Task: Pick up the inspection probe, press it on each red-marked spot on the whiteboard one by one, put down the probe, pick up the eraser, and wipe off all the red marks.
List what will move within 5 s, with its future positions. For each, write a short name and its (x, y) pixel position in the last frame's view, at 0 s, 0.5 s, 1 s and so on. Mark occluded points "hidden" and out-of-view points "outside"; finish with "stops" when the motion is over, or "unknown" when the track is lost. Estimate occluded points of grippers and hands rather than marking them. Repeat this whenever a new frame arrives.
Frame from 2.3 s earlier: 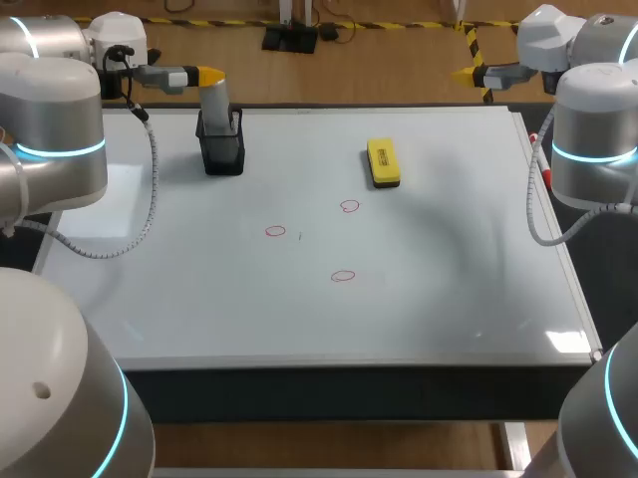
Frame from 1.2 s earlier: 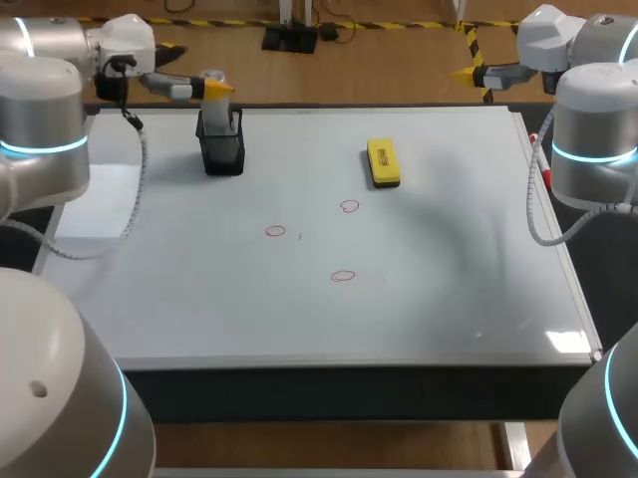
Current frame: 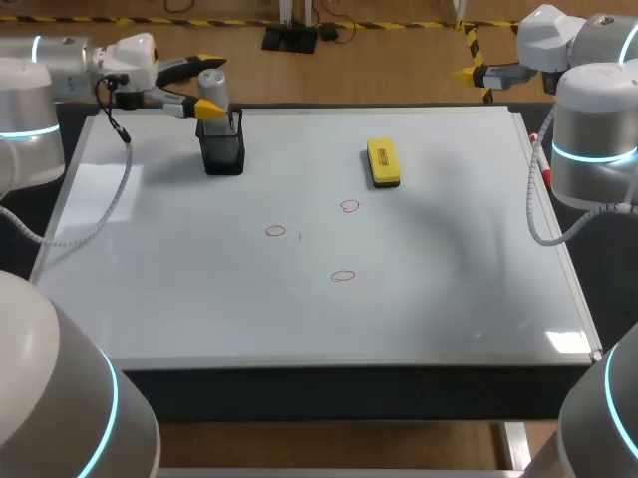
gray inspection probe: (217, 118) (217, 118) (217, 118) (216, 111) (213, 100) (208, 86) (203, 72) (186, 78) (166, 101) (158, 121) (158, 126)
robot's left gripper: (225, 83) (231, 88) (227, 90) (224, 88) (225, 71) (223, 57) (214, 42) (191, 41) (171, 70) (161, 97) (163, 101)

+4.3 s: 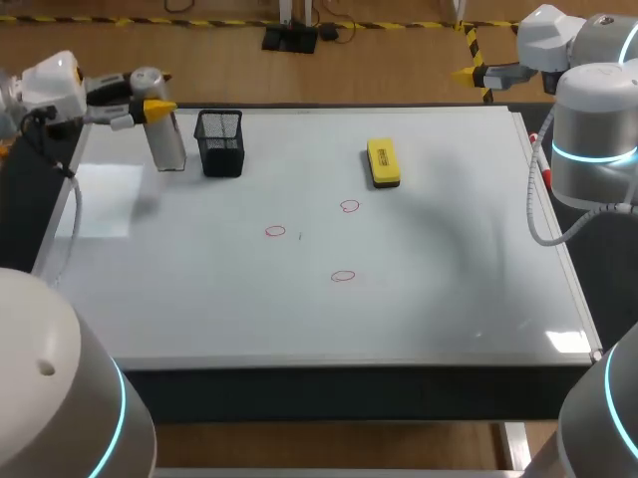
robot's right gripper: (483, 53) (483, 53) (477, 52) (452, 59) (433, 70) (424, 83) (420, 90) (420, 89) (409, 114) (397, 139) (385, 152)

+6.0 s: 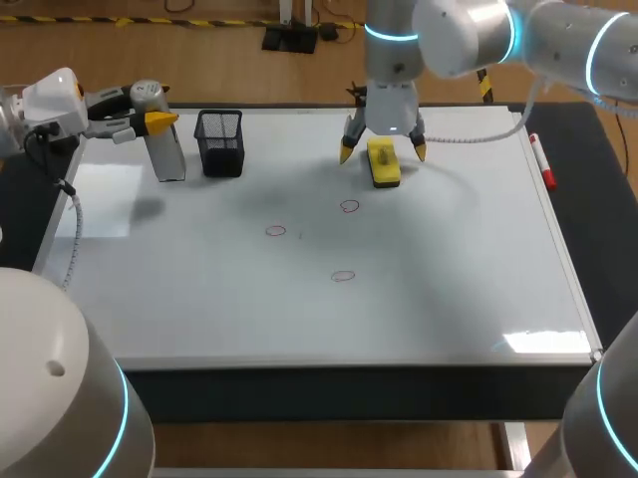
gray inspection probe: (158, 130) (158, 130) (158, 130) (158, 130) (158, 130) (158, 130) (169, 133) (205, 162) (240, 181) (264, 187) (271, 188)
yellow whiteboard eraser: (384, 162) (386, 162) (393, 151) (431, 144) (466, 151) stops
robot's left gripper: (163, 101) (163, 101) (163, 101) (163, 101) (163, 101) (163, 101) (175, 105) (208, 131) (251, 150) (273, 158) (281, 158)
robot's right gripper: (384, 162) (385, 163) (392, 152) (431, 145) (466, 153) stops

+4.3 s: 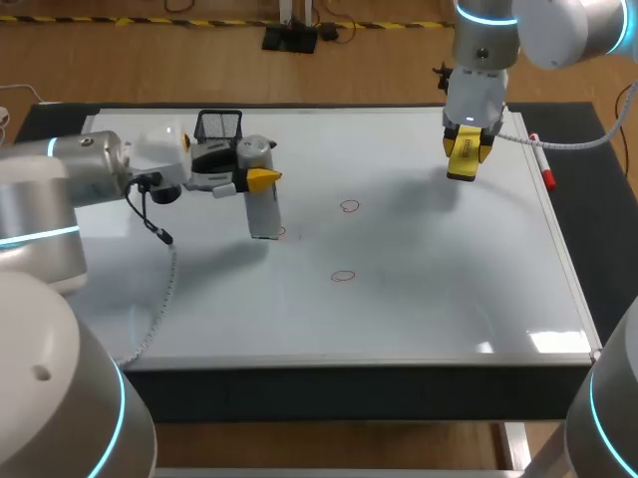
gray inspection probe: (259, 187) (270, 187) (272, 189) (273, 190) (272, 188) (271, 186) (249, 180) (196, 167) (138, 162) (127, 167) (127, 167)
yellow whiteboard eraser: (465, 153) (465, 153) (465, 153) (465, 153) (465, 153) (465, 153) (465, 153) (465, 153) (465, 153) (465, 153) (438, 158)
robot's left gripper: (269, 157) (278, 158) (281, 160) (282, 162) (283, 163) (283, 163) (267, 149) (205, 133) (140, 129) (129, 134) (129, 134)
robot's right gripper: (467, 154) (467, 154) (467, 154) (467, 154) (467, 154) (467, 154) (467, 154) (467, 154) (467, 154) (467, 154) (436, 160)

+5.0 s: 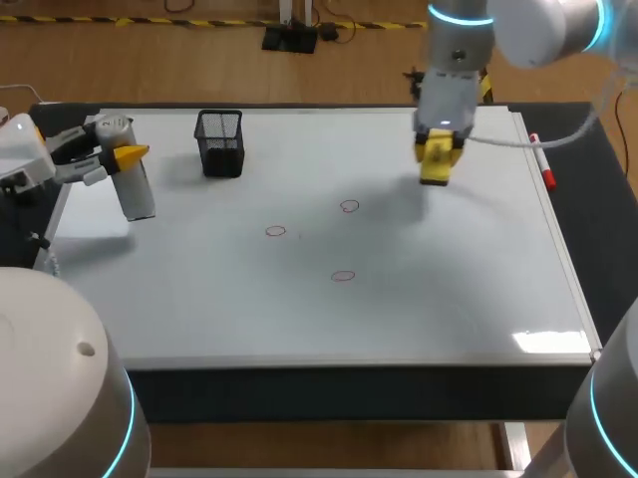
yellow whiteboard eraser: (438, 158) (362, 181) (303, 203) (256, 221) (255, 231) (256, 238) (264, 238) (279, 233) (294, 221) (323, 196) (384, 172)
robot's right gripper: (436, 160) (360, 180) (288, 206) (256, 216) (253, 224) (254, 232) (261, 232) (280, 229) (292, 225) (317, 190) (383, 163)

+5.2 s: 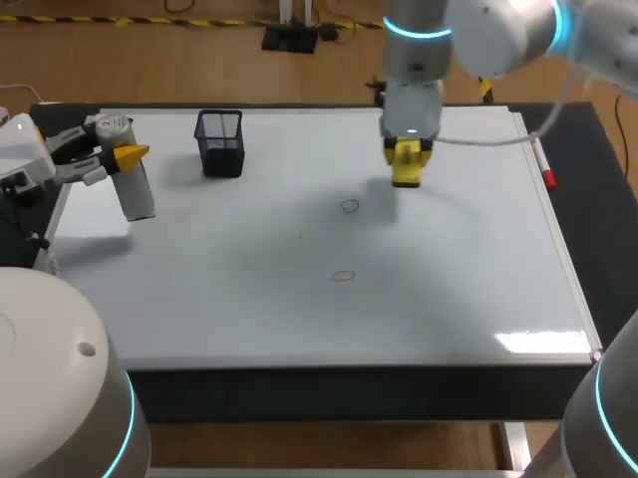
gray inspection probe: (127, 167) (127, 167) (127, 167) (135, 169) (182, 175) (243, 171) (299, 163) (340, 155) (347, 158) (352, 161) (352, 164)
yellow whiteboard eraser: (408, 162) (460, 157) (471, 158) stops
robot's left gripper: (129, 134) (129, 134) (129, 134) (131, 134) (187, 142) (251, 139) (310, 130) (351, 125) (362, 129) (364, 132) (364, 136)
robot's right gripper: (407, 160) (460, 158) (471, 160) stops

